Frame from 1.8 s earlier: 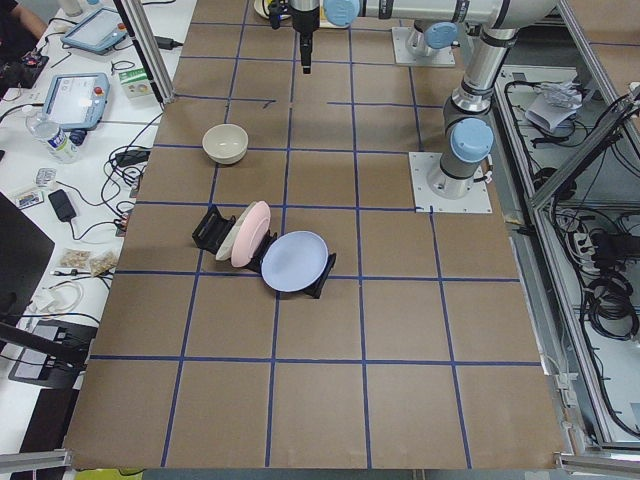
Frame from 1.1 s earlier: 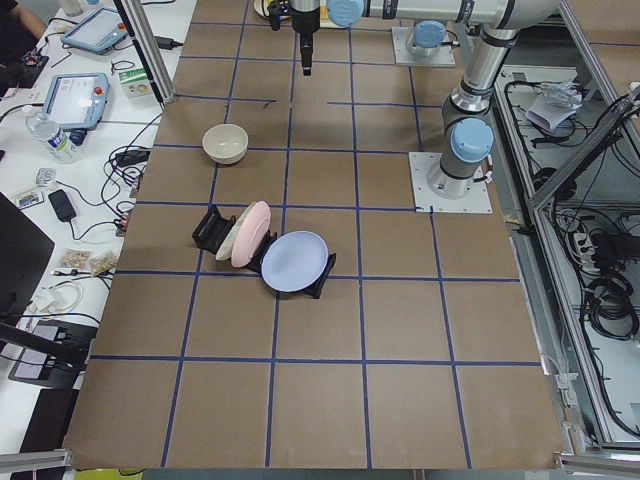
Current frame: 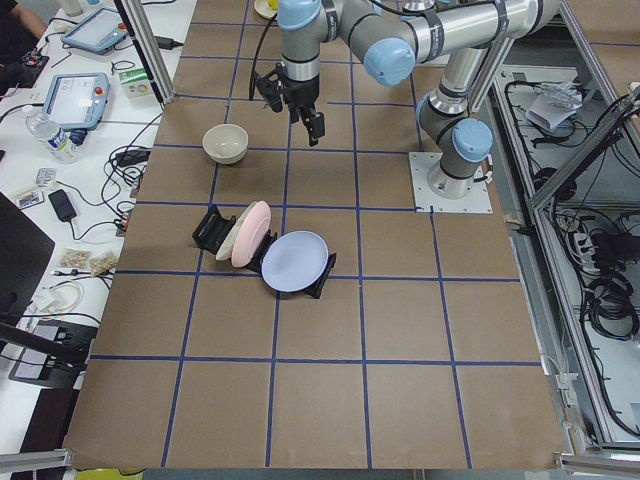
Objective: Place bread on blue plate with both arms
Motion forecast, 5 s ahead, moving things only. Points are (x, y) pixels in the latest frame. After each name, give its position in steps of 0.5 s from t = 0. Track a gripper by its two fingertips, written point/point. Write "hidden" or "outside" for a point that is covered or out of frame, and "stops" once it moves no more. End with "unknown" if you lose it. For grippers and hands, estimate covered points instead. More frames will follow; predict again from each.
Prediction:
blue plate: (295, 261) (295, 261) (295, 261) (295, 261) (295, 261) (295, 261) (295, 263) (296, 266) (296, 268) (312, 260) (315, 222)
robot's left gripper: (315, 151)/(297, 130) (328, 220)/(303, 199) (330, 273)/(303, 255) (325, 285)/(300, 268) (325, 288)/(301, 271) (323, 289)/(304, 276) (317, 285)/(312, 282) (318, 281)/(318, 281) (327, 277)/(327, 277) (339, 269)/(339, 269) (361, 241)/(361, 241)
robot's right gripper: outside (316, 6)/outside (318, 15)/(317, 6) (320, 21)/(319, 11) (321, 20)/(320, 12) (318, 12)/(318, 11) (312, 3)/(312, 2) outside outside outside outside

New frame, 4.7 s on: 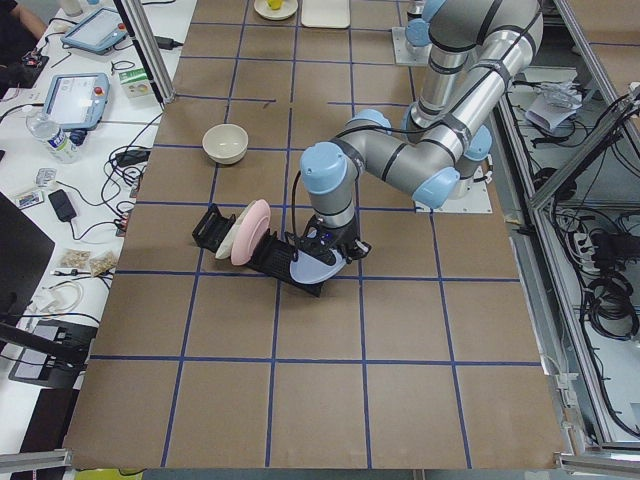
blue plate: (319, 257) (312, 197) (305, 137) (303, 96) (304, 84) (302, 89) (298, 99) stops
yellow ridged bread: hidden hidden hidden hidden (279, 15) (286, 39) (297, 57) (299, 70) (300, 82) (301, 89) (301, 89)
robot's left gripper: (347, 261)/(347, 261) (364, 215)/(364, 215) (332, 149)/(332, 149) (308, 108)/(308, 108) (307, 102)/(307, 102) (301, 107)/(301, 107) (296, 121)/(296, 119) (286, 120)/(286, 101) (286, 102)/(285, 79) (298, 83)/(296, 62) (304, 71)/(303, 53)
robot's right gripper: outside outside outside outside (281, 23)/(281, 22) (288, 49)/(289, 47) (298, 66)/(299, 64) (298, 76)/(299, 74) (299, 91)/(299, 90) (298, 96)/(302, 89) (291, 92)/(298, 83)

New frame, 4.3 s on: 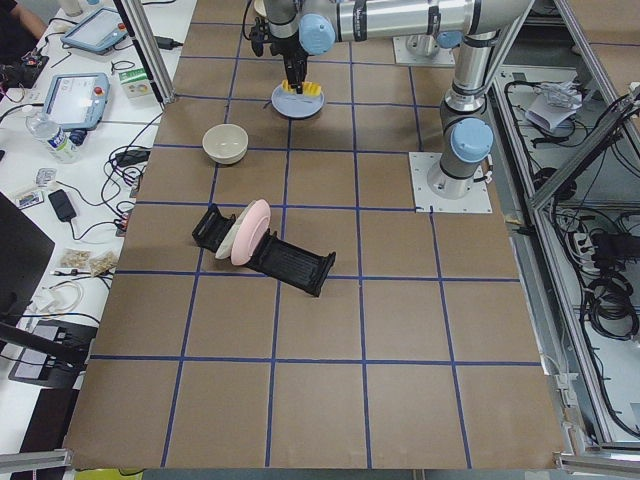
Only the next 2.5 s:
robot's left gripper: (294, 89)/(292, 67) (303, 76)/(302, 57) (306, 66)/(305, 46) (303, 62)/(302, 41) (295, 62)/(295, 41) (294, 64)/(294, 44)
robot's right gripper: (300, 95)/(302, 92) (294, 93)/(300, 84) (285, 82)/(291, 73) (287, 15)/(290, 5) outside outside

